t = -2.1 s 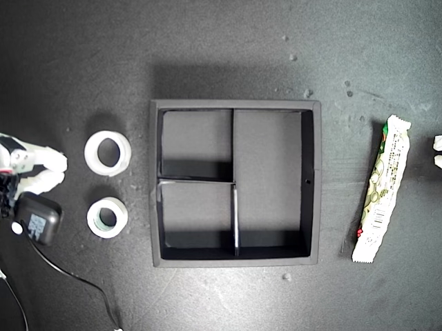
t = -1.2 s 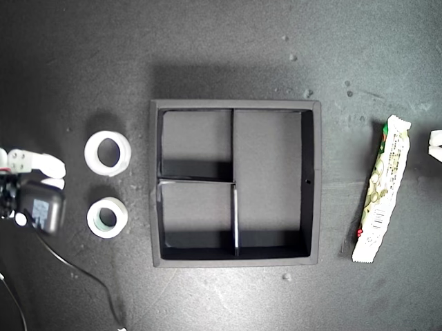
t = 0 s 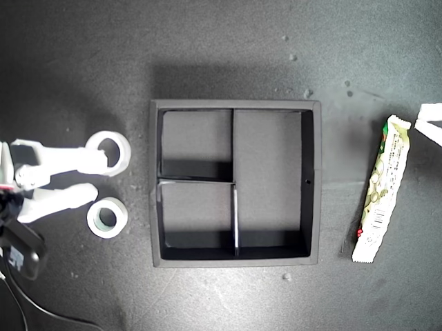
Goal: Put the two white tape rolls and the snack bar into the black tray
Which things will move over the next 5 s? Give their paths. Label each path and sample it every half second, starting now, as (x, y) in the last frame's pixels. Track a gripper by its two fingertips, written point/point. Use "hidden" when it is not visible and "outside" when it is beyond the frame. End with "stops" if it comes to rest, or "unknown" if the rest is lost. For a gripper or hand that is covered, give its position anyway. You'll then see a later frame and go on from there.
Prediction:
larger white tape roll: (108, 153) (108, 153) (107, 153) (105, 151) (103, 150) (102, 149) (100, 150) (99, 151) (104, 153) (112, 156) (119, 158)
pale green wrapped snack bar: (383, 189) (383, 189) (383, 189) (383, 189) (383, 189) (383, 190) (383, 192) (383, 194) (368, 202) (348, 212) (329, 221)
robot's left gripper: (98, 189)/(103, 173) (96, 183)/(103, 161) (82, 177)/(91, 157) (89, 178)/(99, 159) (92, 176)/(101, 159) (95, 168)/(101, 156) (96, 165)/(100, 157) (98, 164)/(99, 162) (90, 171)/(91, 169) (95, 174)/(96, 172) (109, 174)/(110, 172)
robot's right gripper: (419, 123)/(419, 123) outside (416, 181)/(416, 181) (416, 186)/(416, 186) (399, 198)/(398, 198) (401, 216)/(387, 196) (398, 205)/(382, 183) (386, 198)/(374, 182) (385, 204)/(383, 200) (375, 187)/(373, 182) (336, 222)/(333, 220)

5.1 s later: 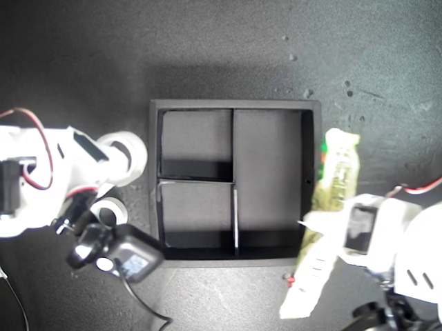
larger white tape roll: (120, 159) (164, 150) (209, 142) (196, 141) stops
smaller white tape roll: (108, 217) (108, 217) (108, 217) (108, 217) (108, 217) (108, 217) (108, 217) (105, 211) (122, 220) (163, 235) (207, 217)
pale green wrapped snack bar: (325, 223) (308, 233) (291, 243) (290, 230) (284, 192) stops
robot's left gripper: (117, 171)/(118, 170) (172, 162)/(173, 160) (193, 161)/(194, 159) (163, 162)/(173, 146) (99, 206)/(110, 187) (97, 261)/(105, 246) (99, 248)/(105, 234) (101, 228)/(105, 217) (96, 233)/(97, 230) (161, 255)/(162, 253) (204, 229)/(205, 227)
robot's right gripper: (320, 226)/(316, 225) (286, 236)/(282, 236) (287, 245)/(283, 245) (302, 245)/(281, 243) (327, 235)/(305, 228) (406, 124)/(405, 105) (404, 140)/(403, 127) (399, 162)/(398, 152) outside outside (413, 180)/(413, 180)

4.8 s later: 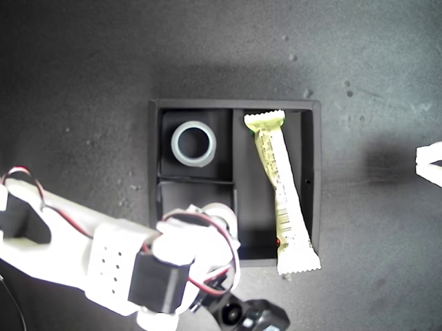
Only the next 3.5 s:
smaller white tape roll: (215, 225) (195, 206) (184, 214) stops
robot's left gripper: (204, 238)/(206, 236) (183, 227)/(188, 219) (155, 261)/(175, 230) (53, 207)/(54, 206) (51, 186)/(51, 186) (54, 183)/(55, 183) (50, 182)/(50, 182) (50, 182)/(50, 181)
robot's right gripper: (417, 173)/(417, 172) (410, 183)/(410, 183) (410, 180)/(410, 180) (413, 173)/(413, 173) (427, 166)/(427, 166) (434, 165)/(434, 159) stops

